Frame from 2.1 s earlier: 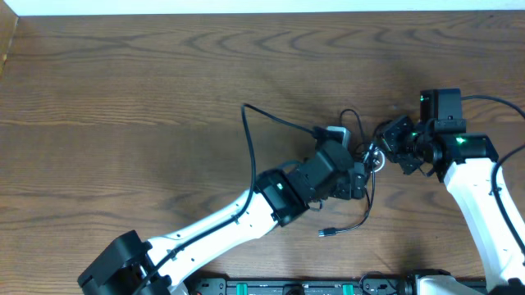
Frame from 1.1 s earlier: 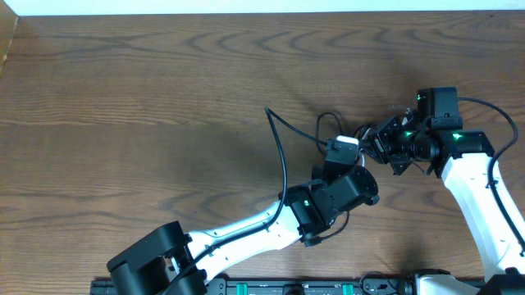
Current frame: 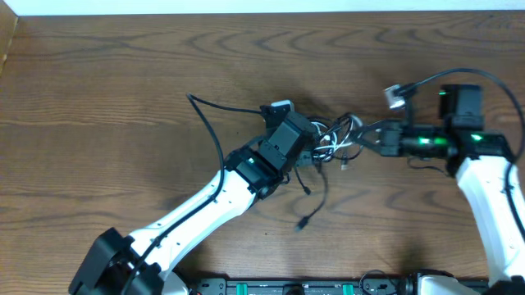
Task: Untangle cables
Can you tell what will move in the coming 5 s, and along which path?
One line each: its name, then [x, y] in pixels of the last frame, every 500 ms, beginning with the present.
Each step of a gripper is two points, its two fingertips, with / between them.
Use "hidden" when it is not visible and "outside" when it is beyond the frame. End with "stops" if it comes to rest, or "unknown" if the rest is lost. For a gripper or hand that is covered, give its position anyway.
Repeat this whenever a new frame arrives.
black cable: [326, 153] [335, 140] [326, 138] [318, 141] [331, 140] [338, 140] [336, 142] [333, 144] [331, 145] [332, 147] [339, 150]
white cable: [334, 138] [348, 130] [340, 126] [329, 123] [345, 124] [354, 125] [351, 128] [346, 130] [342, 133] [344, 132] [355, 128]
robot's left gripper: [299, 141]/[301, 141] [291, 138]/[292, 138] [308, 120]/[310, 120] [319, 124]/[320, 124] [336, 123]/[337, 123] [338, 126]/[339, 127] [337, 133]/[338, 134] [338, 135]/[339, 135] [338, 135]/[339, 135] [337, 136]/[338, 137] [334, 137]/[335, 138]
robot's right gripper: [351, 134]/[351, 134] [397, 123]/[397, 123] [395, 133]/[399, 134] [365, 141]/[375, 142] [367, 148]/[377, 151] [359, 148]/[366, 150] [358, 143]/[364, 145] [356, 134]/[360, 138] [349, 128]/[354, 134] [349, 119]/[349, 119] [386, 106]/[386, 106]

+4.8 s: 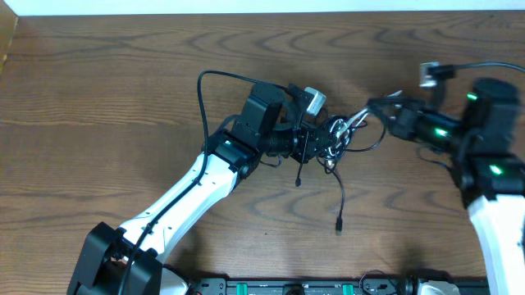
black cable: [335, 149] [346, 151] [354, 159] [338, 160] [342, 159] [337, 170] [328, 175] [326, 180] [320, 182] [303, 156] [294, 146]
white cable: [348, 129] [365, 128] [368, 134] [362, 132] [349, 152] [344, 168] [338, 169] [337, 172] [327, 166] [307, 145] [296, 138]
robot's left gripper: [335, 139]/[336, 139] [327, 141]/[328, 142] [342, 164]/[344, 165] [316, 149]/[318, 150] [333, 146]/[334, 146] [319, 150]/[330, 155] [319, 153]/[320, 153] [314, 159]/[319, 161] [314, 160]/[315, 160] [297, 116]/[298, 116] [296, 110]/[297, 110]
robot's right gripper: [371, 103]/[371, 103] [409, 103]/[409, 103] [403, 85]/[403, 85] [396, 107]/[396, 107] [409, 131]/[419, 138] [392, 138]/[406, 144] [384, 139]/[400, 145] [382, 147]/[398, 153] [382, 154]/[399, 161] [371, 162]/[388, 168] [344, 165]/[358, 167]

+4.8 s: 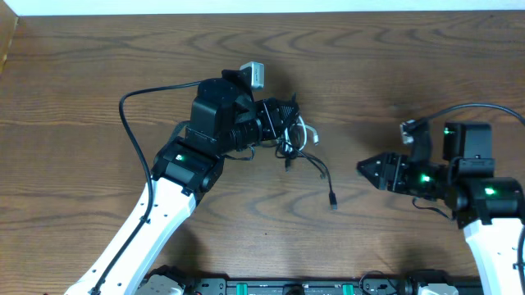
black cable: [294, 142] [294, 151] [295, 161] [297, 164] [299, 165] [301, 166] [296, 170] [295, 166] [303, 161] [313, 160] [322, 163]
white cable: [296, 134] [296, 143] [297, 153] [297, 155] [298, 155] [299, 155] [294, 160] [297, 160] [302, 153] [309, 151] [321, 153]
robot's left gripper: [296, 106]/[297, 106] [286, 128]/[288, 128] [268, 153]/[272, 152] [272, 161]/[279, 159] [279, 159]/[285, 157] [278, 158]/[285, 157] [275, 156]/[282, 155] [269, 158]/[287, 154] [244, 156]/[270, 143] [277, 167]/[302, 158] [295, 156]/[298, 155]
robot's right gripper: [358, 166]/[375, 170] [332, 162]/[342, 164] [316, 165]/[325, 166] [319, 167]/[328, 169] [311, 176]/[317, 177] [296, 174]/[302, 175] [278, 166]/[283, 166] [285, 164]/[285, 164] [304, 159]/[304, 159] [310, 153]/[310, 153] [317, 160]/[317, 160]

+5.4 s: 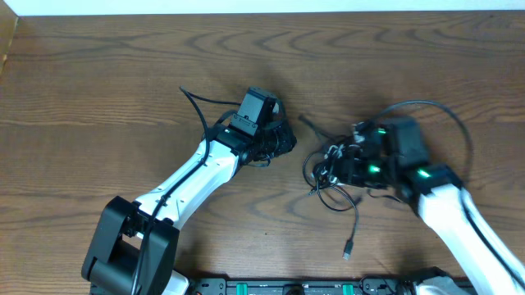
black cable: [328, 172] [326, 167] [326, 168] [321, 169] [324, 167] [328, 165] [329, 167] [329, 169] [328, 172] [321, 166] [314, 158]
white cable: [336, 160] [344, 164] [341, 165] [336, 161] [337, 158] [340, 156] [340, 159] [340, 161] [345, 166] [349, 167] [343, 163]
robot's left gripper: [293, 141]/[296, 140] [289, 142]/[297, 138] [280, 152]/[295, 146] [281, 157]/[301, 149] [289, 165]/[311, 159] [311, 169]/[328, 170] [320, 164]/[323, 164] [324, 168]/[325, 168] [329, 169]/[330, 170] [326, 155]/[326, 156] [301, 136]/[301, 136]
robot's right gripper: [328, 168]/[328, 168] [334, 155]/[334, 155] [334, 154]/[334, 154] [327, 157]/[327, 157] [336, 153]/[336, 153] [339, 151]/[339, 151] [339, 152]/[339, 152] [339, 156]/[343, 157] [338, 156]/[341, 157] [332, 158]/[336, 159] [358, 152]/[361, 155]

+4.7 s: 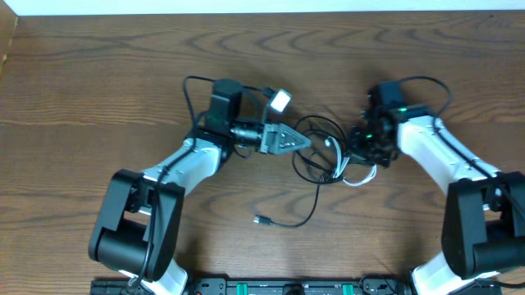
black cable: [317, 161] [313, 157] [308, 152] [308, 152] [305, 151] [316, 146] [310, 147] [300, 150] [291, 152] [291, 152] [300, 135]
white cable: [347, 165] [340, 161] [333, 158] [332, 161] [328, 161] [340, 152] [334, 140] [323, 144] [315, 147] [315, 146] [329, 137]
robot's left gripper: [309, 142]/[310, 143] [301, 136]/[302, 136] [300, 134]/[301, 135] [300, 134]/[301, 134] [300, 134]/[301, 134] [300, 133]/[301, 134] [300, 133]/[301, 134] [300, 133]/[301, 133] [300, 133]/[300, 133] [299, 133]/[300, 133] [298, 121]/[298, 122]
robot's right gripper: [349, 157]/[351, 158] [361, 148]/[371, 153] [335, 141]/[349, 144] [313, 150]/[325, 154] [306, 151]/[306, 151] [322, 127]/[322, 126] [334, 116]/[331, 102] [334, 112]/[328, 93] [336, 130]/[346, 136] [322, 142]/[333, 145] [355, 149]/[355, 149]

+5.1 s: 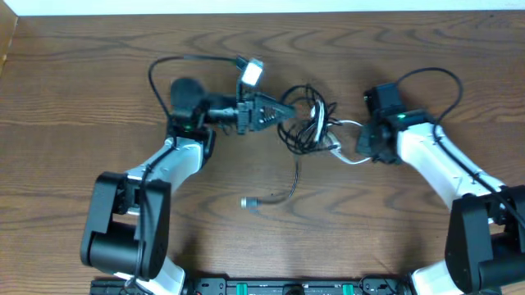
black cable: [304, 129] [295, 120] [305, 124] [291, 125] [285, 137] [285, 166] [283, 171] [281, 171] stops
white cable: [334, 134] [363, 133] [397, 138] [363, 139] [323, 161] [322, 176] [321, 179] [319, 181] [321, 187] [316, 189] [308, 190]
robot's left gripper: [293, 113]/[293, 113] [263, 100]/[263, 101] [264, 101]/[263, 101] [266, 100]/[266, 101] [289, 106]/[289, 106] [291, 144]/[292, 144] [272, 156]/[273, 156] stops
robot's right gripper: [372, 149]/[372, 149] [433, 154]/[433, 154] [492, 167]/[494, 170] [448, 126]/[468, 152] [393, 125]/[420, 146] [363, 138]/[390, 149] [327, 163]/[336, 165] [289, 185]/[298, 180] [294, 183]/[298, 181] [292, 173]/[294, 171] [291, 174]/[298, 166]

